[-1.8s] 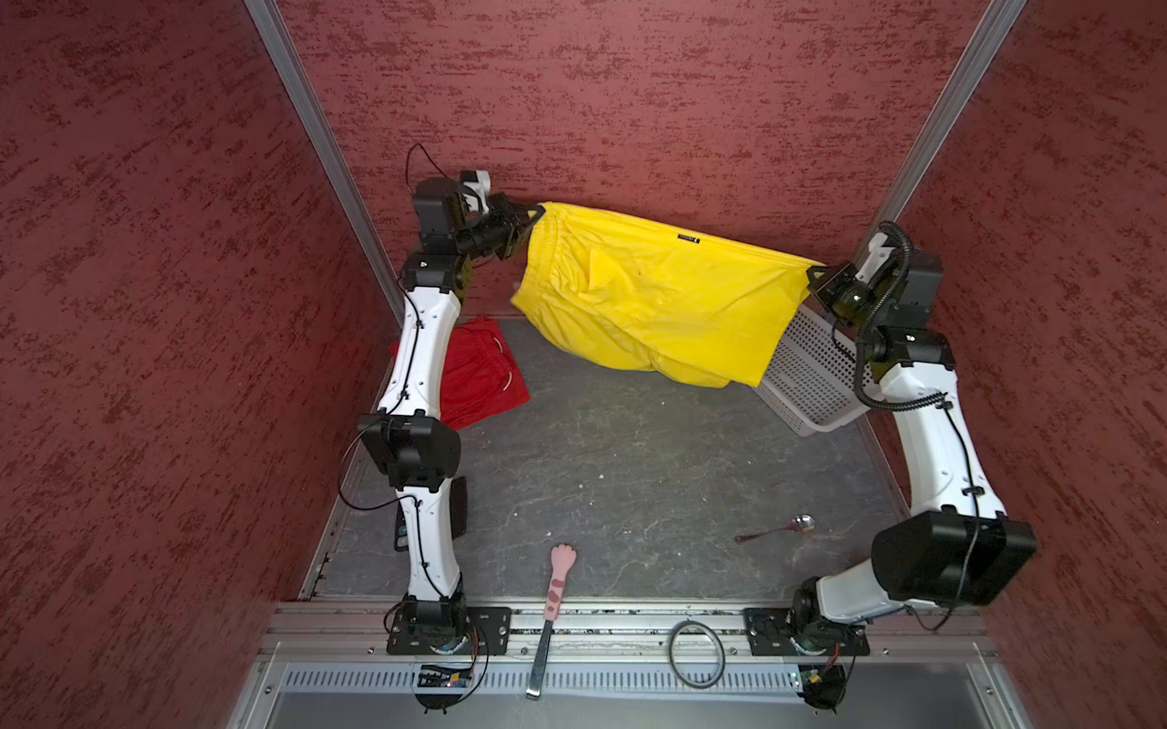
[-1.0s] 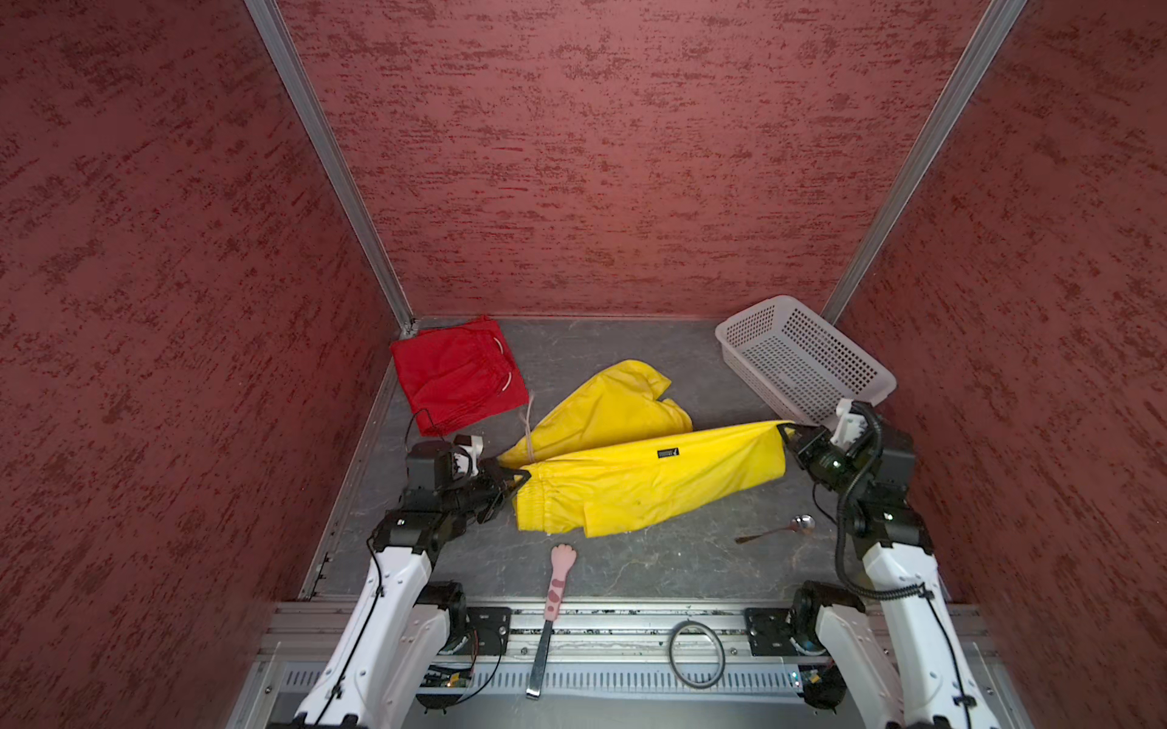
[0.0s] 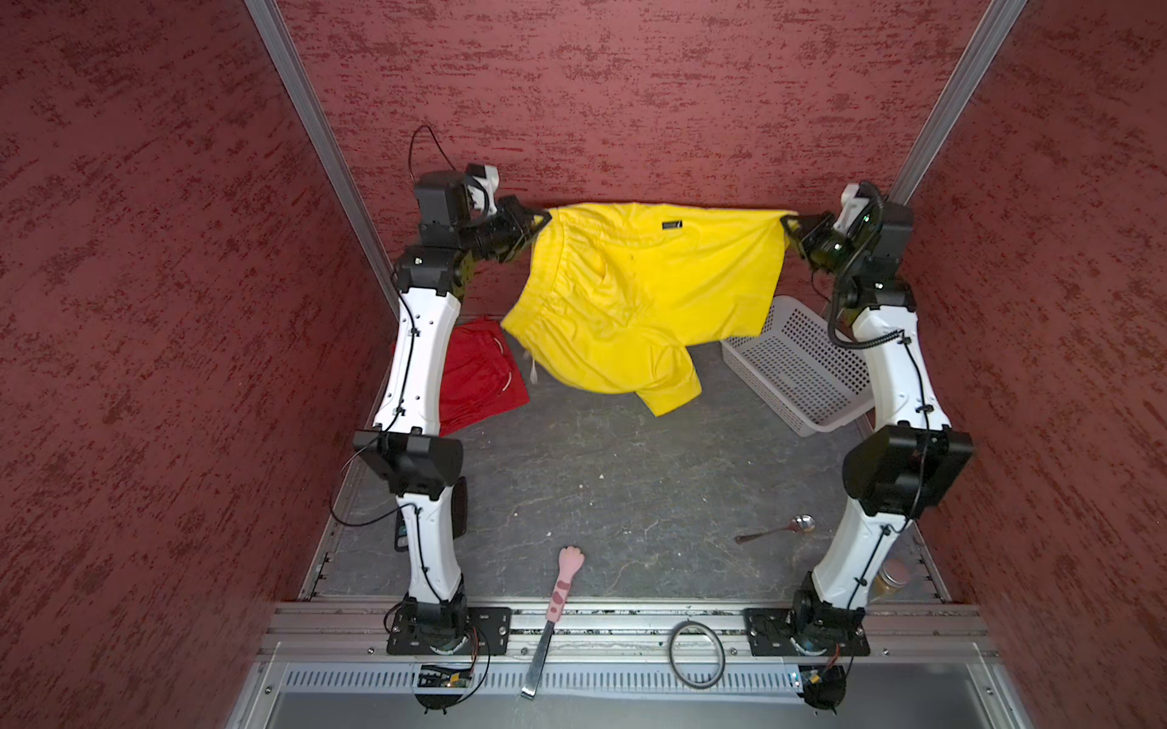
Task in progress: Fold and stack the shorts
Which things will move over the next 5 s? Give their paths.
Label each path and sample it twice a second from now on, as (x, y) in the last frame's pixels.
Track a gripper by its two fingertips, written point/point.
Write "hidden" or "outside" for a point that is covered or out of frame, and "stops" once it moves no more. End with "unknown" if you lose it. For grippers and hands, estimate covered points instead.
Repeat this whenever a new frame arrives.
yellow shorts: (642, 295) (666, 266) (661, 350) (657, 433) (650, 425) (631, 411) (625, 405) stops
robot's left gripper: (547, 215)/(547, 215) (520, 261)/(521, 261) (549, 480)/(549, 479) (560, 505)/(561, 504) (531, 455)/(532, 455) (518, 454)/(519, 453) (512, 433)/(514, 430) (497, 428)/(515, 408) (546, 412)/(557, 406) (560, 432)/(569, 426) (535, 444)/(544, 437)
robot's right gripper: (790, 215)/(790, 215) (822, 215)/(822, 215) (781, 447)/(781, 447) (815, 427)/(815, 427) (755, 328)/(755, 328) (695, 303)/(695, 303) (682, 310)/(683, 310) (682, 308)/(697, 313) (684, 305)/(699, 308) (682, 378)/(699, 383) (700, 407)/(718, 413)

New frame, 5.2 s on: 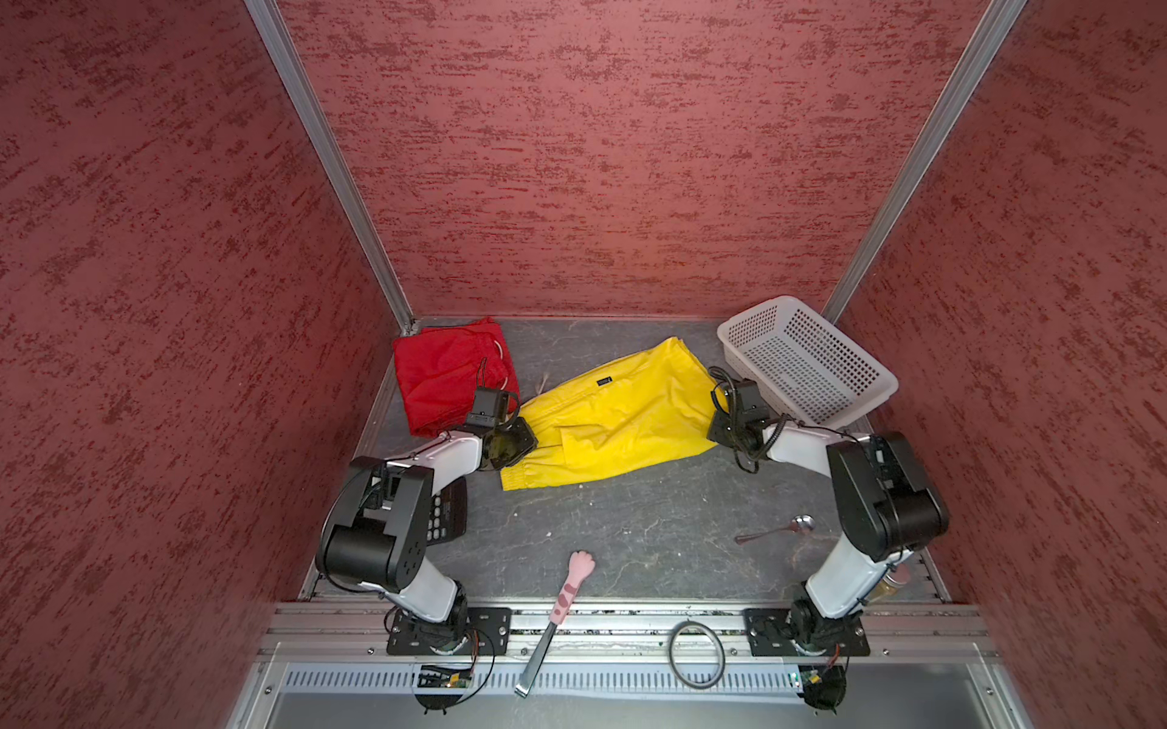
robot's left gripper: (527, 448)/(536, 441) (533, 430)/(553, 419) (451, 409)/(478, 377) (441, 441)/(457, 402) (452, 455)/(467, 416) (482, 468)/(499, 430) (506, 450)/(521, 414) (506, 437)/(518, 402) (537, 426)/(542, 410) (536, 425)/(538, 421) (516, 421)/(520, 417)
robot's right gripper: (714, 427)/(732, 433) (694, 397)/(721, 402) (537, 456)/(570, 424) (508, 511)/(526, 469) (520, 485)/(520, 485) (531, 456)/(532, 455) (527, 444)/(528, 444) (529, 443)/(530, 443) (538, 449)/(538, 448) (546, 441)/(569, 428) (607, 406)/(609, 406)

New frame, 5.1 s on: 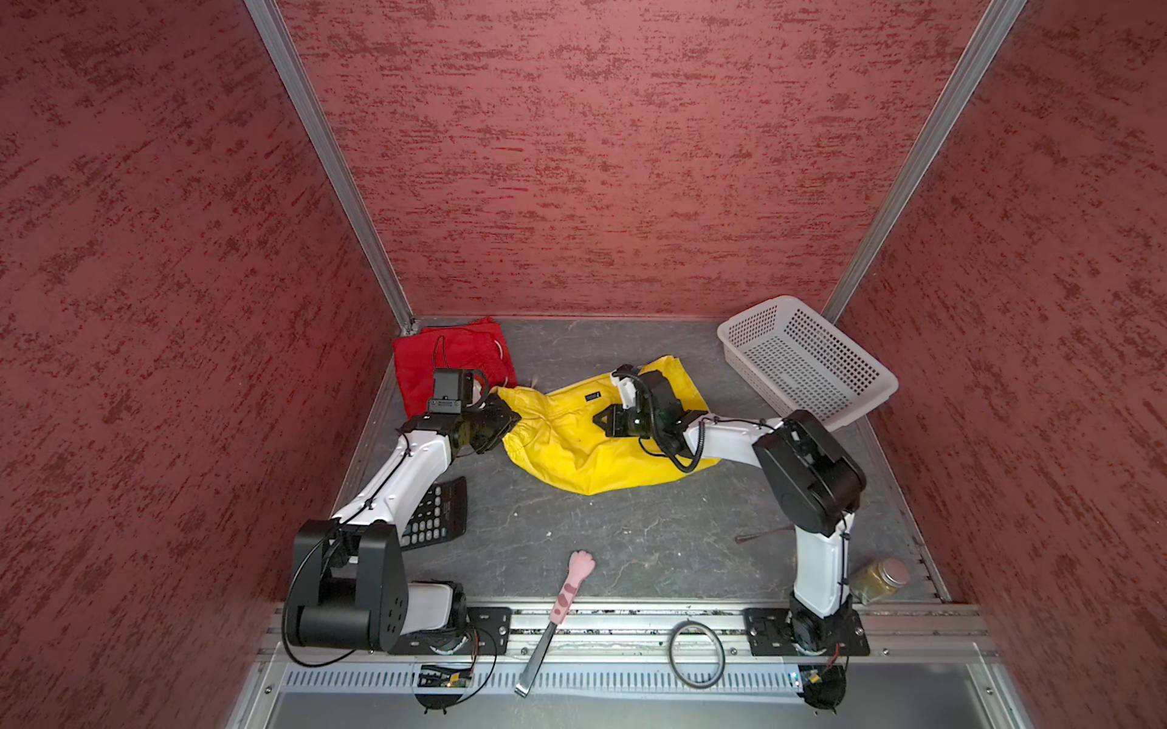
yellow shorts: (611, 430) (576, 447) (576, 445) (569, 436) (587, 437) (600, 435) (608, 433) (611, 432) (611, 431) (613, 428) (613, 417)
robot's left gripper: (515, 422)/(519, 418) (504, 392)/(508, 388) (495, 392)/(499, 388) (498, 382)/(503, 379) (571, 386)/(576, 383) (611, 406)/(638, 393) (609, 391)/(636, 373) (535, 425)/(567, 403) (547, 450)/(576, 429) (559, 451)/(587, 432) (567, 442)/(581, 433)
robot's right gripper: (592, 420)/(594, 420) (519, 449)/(521, 448) (622, 423)/(624, 424) (637, 469)/(639, 470) (636, 472)/(637, 473) (634, 470)/(635, 471) (665, 477)/(666, 478) (674, 425)/(675, 425) (644, 420)/(646, 421) (645, 405)/(648, 407) (654, 390)/(658, 392)

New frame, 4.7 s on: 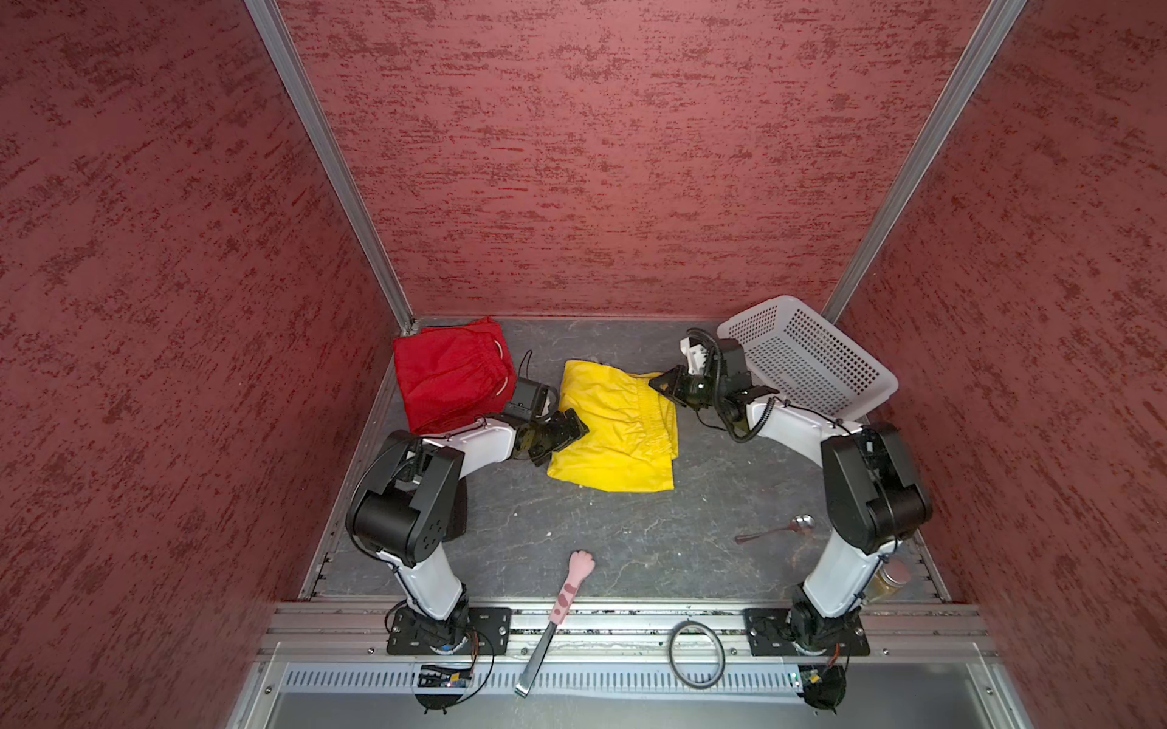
yellow shorts: (615, 428) (612, 409) (570, 383) (527, 369) (506, 373) (489, 384) (480, 390) stops
robot's left gripper: (559, 450)/(588, 431) (574, 428)/(576, 427) (533, 352)/(535, 352) (497, 329)/(499, 328) (460, 350)/(464, 348) (399, 393)/(433, 362) (416, 372)/(458, 346) (430, 442)/(475, 424) (423, 460)/(468, 442) (418, 444)/(460, 425) (449, 416)/(491, 408)
robot's right gripper: (651, 382)/(654, 384) (658, 395)/(661, 397) (666, 400)/(668, 402) (669, 412)/(670, 412) (671, 412)/(672, 412) (671, 416)/(673, 417) (700, 370)/(719, 375) (762, 408)/(810, 419) (761, 420)/(807, 431) (769, 397)/(813, 412) (782, 401)/(826, 416)

